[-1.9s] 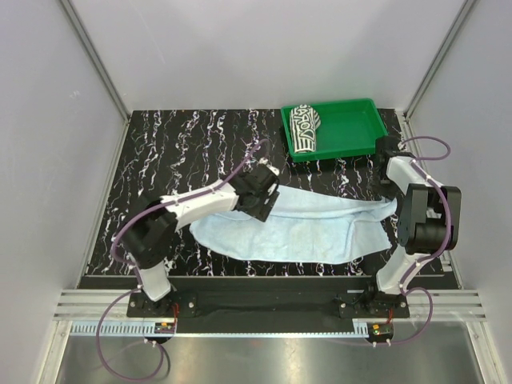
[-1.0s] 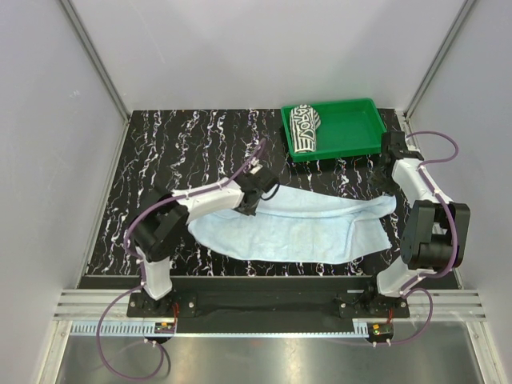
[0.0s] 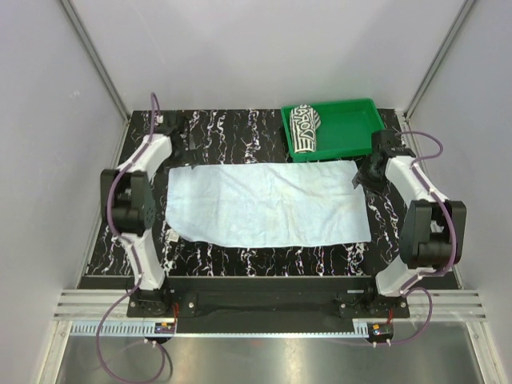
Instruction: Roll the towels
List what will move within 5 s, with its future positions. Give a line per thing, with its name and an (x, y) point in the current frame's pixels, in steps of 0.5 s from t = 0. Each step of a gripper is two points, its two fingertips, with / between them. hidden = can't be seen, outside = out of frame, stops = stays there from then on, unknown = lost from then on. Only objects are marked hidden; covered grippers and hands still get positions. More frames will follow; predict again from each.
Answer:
left gripper: (178, 166)/(194, 166) (181, 223)/(195, 212) (181, 213)/(193, 202) (182, 192)/(191, 183) (186, 200)/(193, 193) (191, 208)/(195, 203) (194, 214)/(196, 210) (194, 224)/(197, 220) (188, 225)/(192, 221) (184, 226)/(187, 222) (183, 226)/(186, 222)
right gripper: (354, 186)/(372, 194) (356, 186)/(375, 196) (354, 188)/(374, 198) (353, 191)/(373, 200) (353, 191)/(373, 200) (352, 191)/(373, 201) (352, 191)/(373, 202) (341, 212)/(362, 228) (349, 218)/(368, 235) (355, 227)/(370, 243) (356, 238)/(364, 246)

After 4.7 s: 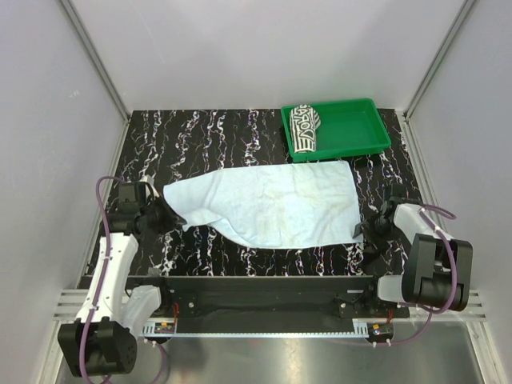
light blue towel: (272, 205) (272, 205) (273, 209) (275, 214) (277, 207) (274, 197) stops
left gripper: (183, 226)/(186, 222) (183, 225)/(186, 221) (181, 230)/(184, 226) (179, 236)/(182, 232) (178, 211)/(181, 208) (173, 190)/(178, 184) (161, 187)/(176, 165) (155, 177)/(170, 161) (178, 190)/(197, 186) (179, 190)/(198, 187) (184, 193)/(203, 189)
right gripper: (354, 235)/(367, 249) (358, 240)/(363, 243) (369, 227)/(373, 231) (382, 215)/(385, 219) (371, 192)/(374, 195) (367, 167)/(373, 172) (361, 163)/(378, 178) (368, 161)/(386, 177) (366, 196)/(381, 207) (369, 205)/(375, 210) (373, 184)/(377, 187)

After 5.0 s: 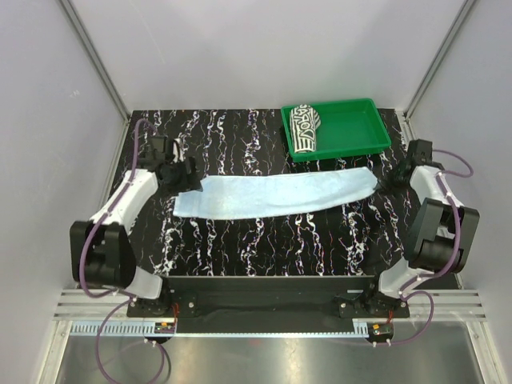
light blue towel: (274, 194) (268, 189) (254, 191) (238, 192) (229, 193) (225, 195) (226, 196) (226, 196) (226, 196) (227, 198) (234, 202)
left gripper: (184, 193)/(202, 190) (187, 192)/(213, 186) (162, 185)/(187, 174) (153, 197)/(170, 176) (149, 202)/(166, 183) (142, 204)/(158, 185) (164, 204)/(181, 191) (191, 203)/(211, 201) (208, 201)/(223, 201) (206, 200)/(215, 199) (191, 180)/(199, 179)
right gripper: (374, 187)/(378, 190) (356, 140)/(361, 144) (297, 145)/(302, 149) (231, 157)/(237, 159) (205, 171)/(211, 172) (186, 206)/(199, 203) (232, 195)/(246, 196) (267, 207)/(281, 211) (268, 208)/(279, 213) (270, 215)/(276, 218) (278, 225)/(283, 228)

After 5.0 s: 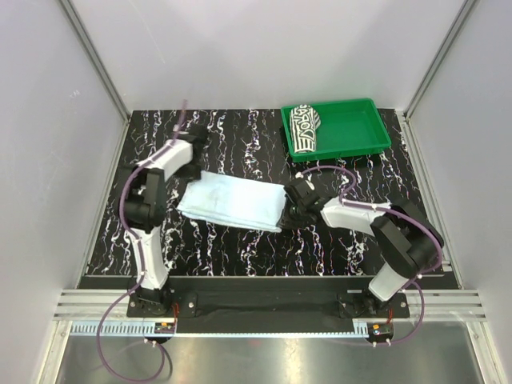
light blue towel: (234, 202) (242, 207) (244, 208) (244, 208) (244, 208) (244, 208) (244, 208) (241, 211) (238, 214) stops
left gripper: (190, 180)/(198, 178) (191, 175)/(210, 166) (240, 226)/(259, 215) (270, 224)/(286, 205) (282, 230)/(294, 211) (284, 233)/(293, 219) (278, 235)/(282, 229) (268, 236)/(272, 230) (257, 242)/(260, 238) (254, 244)/(257, 240) (251, 248)/(259, 235)
right gripper: (278, 225)/(283, 228) (287, 229)/(292, 232) (308, 201)/(325, 211) (335, 201)/(352, 215) (338, 204)/(354, 219) (337, 205)/(354, 220) (330, 202)/(349, 212) (311, 191)/(330, 202) (287, 199)/(305, 209) (273, 207)/(286, 213) (267, 212)/(278, 215)

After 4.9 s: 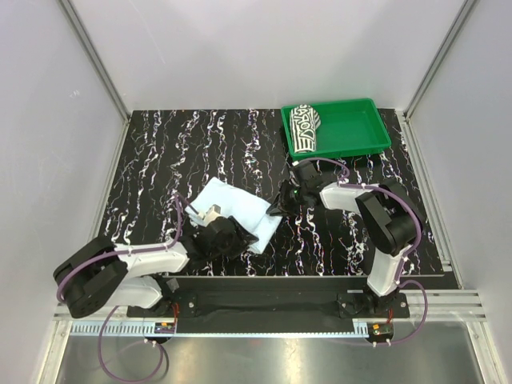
light blue towel: (235, 214) (231, 214) (230, 213) (230, 213) (234, 214) (245, 219) (248, 220) (251, 222) stops
left gripper: (249, 249)/(258, 238) (263, 239)/(264, 208) (247, 242)/(260, 225) (249, 241)/(260, 227) (254, 240)/(262, 229) (264, 239)/(269, 232) (260, 243)/(267, 235) (256, 247)/(265, 238) (255, 249)/(264, 239) (254, 246)/(265, 236) (244, 235)/(261, 225)
right gripper: (267, 212)/(278, 215) (267, 212)/(277, 215) (267, 212)/(277, 215) (266, 212)/(275, 215) (276, 202)/(287, 206) (312, 171)/(330, 180) (300, 191)/(318, 201) (287, 211)/(306, 222) (275, 227)/(293, 238) (271, 228)/(285, 236) (276, 229)/(285, 232)

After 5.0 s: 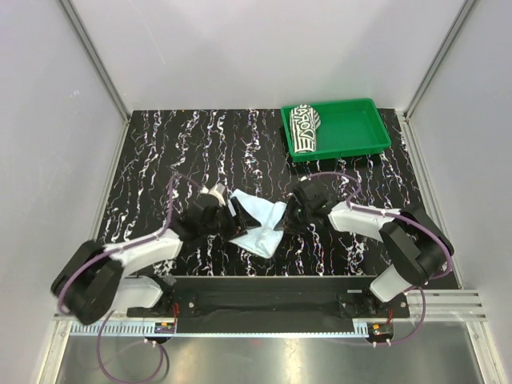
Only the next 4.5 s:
light blue towel: (254, 223) (256, 225) (257, 226) (258, 227) (260, 228) (260, 224) (263, 225) (269, 230) stops
left gripper: (244, 235)/(261, 225) (253, 243)/(264, 227) (258, 243)/(270, 231) (267, 246)/(275, 237) (270, 248)/(275, 241) (264, 253)/(270, 245) (254, 248)/(263, 241) (256, 248)/(267, 238) (276, 262)/(288, 241) (288, 263)/(302, 246)
right gripper: (276, 229)/(285, 232) (279, 226)/(286, 227) (282, 225)/(290, 226) (283, 224)/(294, 226) (286, 216)/(308, 222) (307, 194)/(328, 204) (297, 202)/(319, 217) (290, 212)/(310, 225) (304, 206)/(324, 221) (320, 200)/(339, 215)

